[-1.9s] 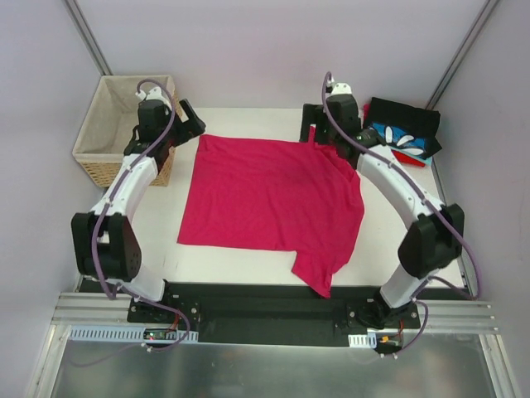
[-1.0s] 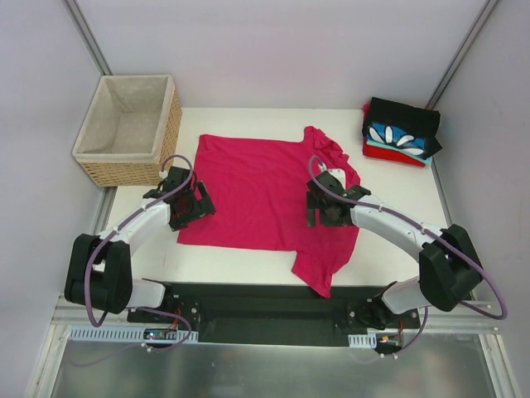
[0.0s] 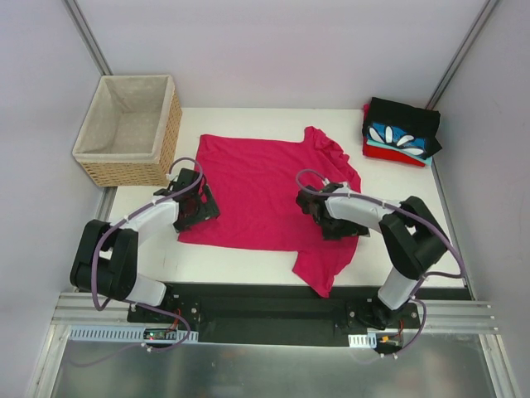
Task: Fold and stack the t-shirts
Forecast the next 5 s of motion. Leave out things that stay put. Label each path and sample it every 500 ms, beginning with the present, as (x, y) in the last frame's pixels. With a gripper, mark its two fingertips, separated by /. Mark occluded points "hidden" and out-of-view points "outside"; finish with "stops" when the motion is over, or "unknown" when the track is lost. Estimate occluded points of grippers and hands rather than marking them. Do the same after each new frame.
robot's left gripper: (191, 226)/(216, 216) (195, 186)/(220, 174) (195, 167)/(220, 156) (200, 158)/(223, 146) stops
robot's right gripper: (342, 237)/(368, 233) (334, 191)/(362, 191) (329, 154)/(356, 157) (315, 150)/(339, 152) (317, 144)/(333, 147) (315, 138)/(331, 142) (311, 131)/(325, 134) (312, 140)/(323, 143) (317, 141)/(324, 143) (317, 145)/(320, 146) (323, 143)/(323, 143)

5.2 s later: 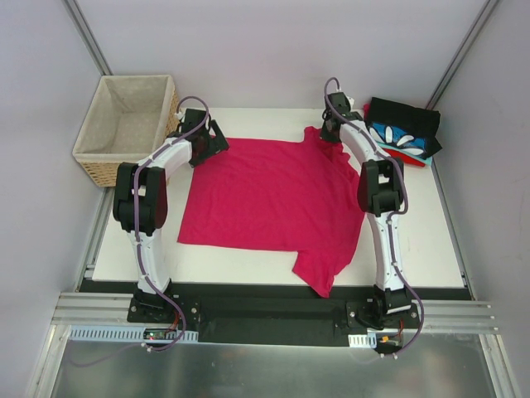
crimson t-shirt: (275, 199) (277, 198) (277, 197) (277, 197) (277, 197) (277, 197) (277, 197) (276, 195) (277, 186) (283, 180) (286, 178)
robot's left gripper: (204, 160)/(226, 148) (206, 160)/(228, 147) (206, 160)/(228, 148) (206, 160)/(228, 148) (203, 161)/(225, 149) (200, 153)/(221, 140) (205, 174)/(225, 161) (205, 169)/(226, 157) (204, 163)/(225, 150) (206, 153)/(227, 141) (203, 141)/(228, 130)
robot's right gripper: (328, 140)/(328, 140) (336, 126)/(336, 126) (340, 117)/(340, 117) (330, 111)/(350, 119) (318, 109)/(342, 116) (321, 160)/(346, 166) (315, 177)/(340, 180) (313, 178)/(338, 181) (312, 167)/(336, 170) (322, 161)/(345, 166) (301, 168)/(329, 168)

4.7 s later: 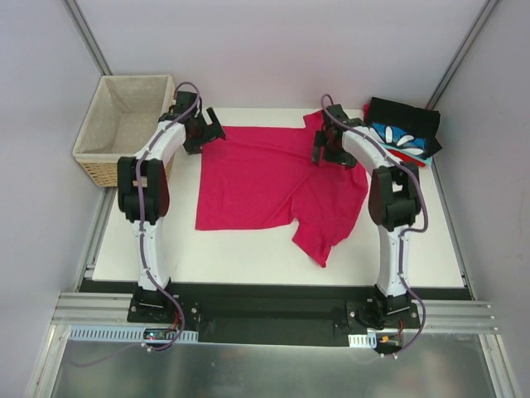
robot's left gripper: (204, 149)/(226, 137) (202, 172)/(228, 162) (193, 193)/(219, 184) (193, 201)/(219, 192) (193, 202)/(219, 193) (193, 202)/(219, 193) (197, 221)/(222, 212) (197, 242)/(221, 231) (190, 238)/(213, 224) (198, 225)/(209, 216) (203, 224)/(203, 224)
robot's right gripper: (320, 165)/(345, 167) (310, 201)/(338, 199) (327, 218)/(355, 213) (328, 231)/(354, 224) (342, 242)/(365, 234) (342, 235)/(366, 232) (337, 240)/(367, 243) (327, 262)/(353, 265) (325, 262)/(351, 265) (326, 262)/(352, 265) (329, 262)/(355, 266)

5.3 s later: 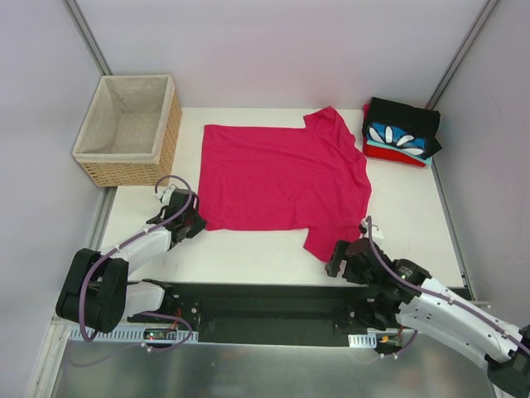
crimson t-shirt: (287, 181) (287, 181) (287, 181) (287, 181) (287, 181) (287, 181) (287, 181) (287, 180) (286, 176) (287, 170) (287, 166)
robot's left gripper: (203, 224)/(203, 224) (203, 225)/(203, 224) (203, 224)/(204, 224) (204, 223)/(204, 223) (204, 223)/(205, 223) (204, 223)/(205, 223) (204, 223)/(205, 223) (204, 224)/(204, 224) (200, 211)/(201, 211) (196, 189)/(196, 189) (199, 189)/(199, 189)
robot's right gripper: (327, 267)/(353, 273) (335, 272)/(345, 274) (339, 268)/(350, 271) (336, 262)/(345, 265) (329, 261)/(340, 263) (323, 258)/(333, 260) (326, 259)/(326, 259) (329, 248)/(329, 248) (337, 224)/(337, 224) (357, 204)/(357, 204) (364, 191)/(364, 191)

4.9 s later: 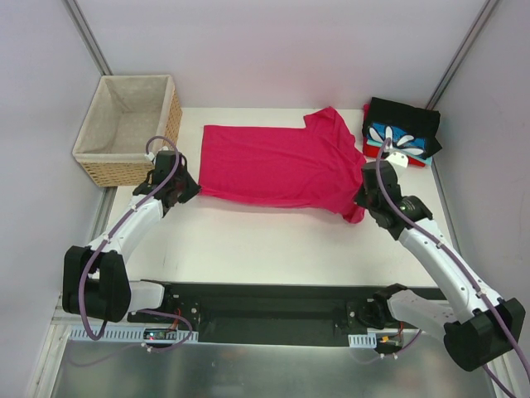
crimson t-shirt: (287, 167) (287, 164) (287, 167) (287, 167) (287, 167) (287, 166) (287, 166) (284, 159) (263, 178) (289, 239) (289, 250)
robot's left gripper: (199, 189)/(199, 189) (199, 190)/(199, 189) (200, 188)/(200, 188) (199, 181)/(199, 181) (194, 183)/(194, 182) (194, 186)/(194, 186) (197, 180)/(197, 180) (189, 163)/(189, 163) (128, 150)/(128, 150) (104, 163)/(104, 164) (131, 158)/(132, 158)
robot's right gripper: (364, 193)/(364, 193) (368, 184)/(368, 184) (364, 183)/(364, 183) (361, 174)/(361, 174) (349, 188)/(349, 188) (354, 179)/(354, 179) (351, 175)/(351, 175) (353, 160)/(353, 160) (409, 144)/(409, 144) (508, 158)/(508, 158) (435, 146)/(435, 146)

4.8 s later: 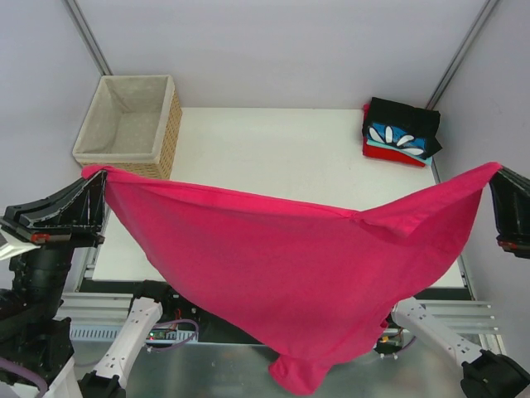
crimson t-shirt: (298, 260) (278, 239) (271, 229) (271, 212) (271, 191) (272, 187) (272, 187) (272, 187) (274, 189) (277, 191) (284, 199)
robot's left gripper: (102, 164)/(102, 164) (160, 160)/(160, 160) (183, 164)/(183, 164) (194, 131)/(195, 131) (185, 133)/(206, 122) (190, 135)/(213, 121) (192, 217)/(217, 207) (191, 219)/(216, 209) (195, 220)/(221, 211) (198, 219)/(224, 209) (201, 217)/(227, 208)
robot's right gripper: (489, 160)/(489, 160) (381, 128)/(381, 128) (351, 132)/(351, 132) (343, 98)/(343, 98) (325, 103)/(346, 110) (309, 126)/(335, 130) (317, 215)/(344, 217) (321, 220)/(347, 223) (333, 227)/(360, 230) (338, 234)/(363, 238) (350, 241)/(377, 246)

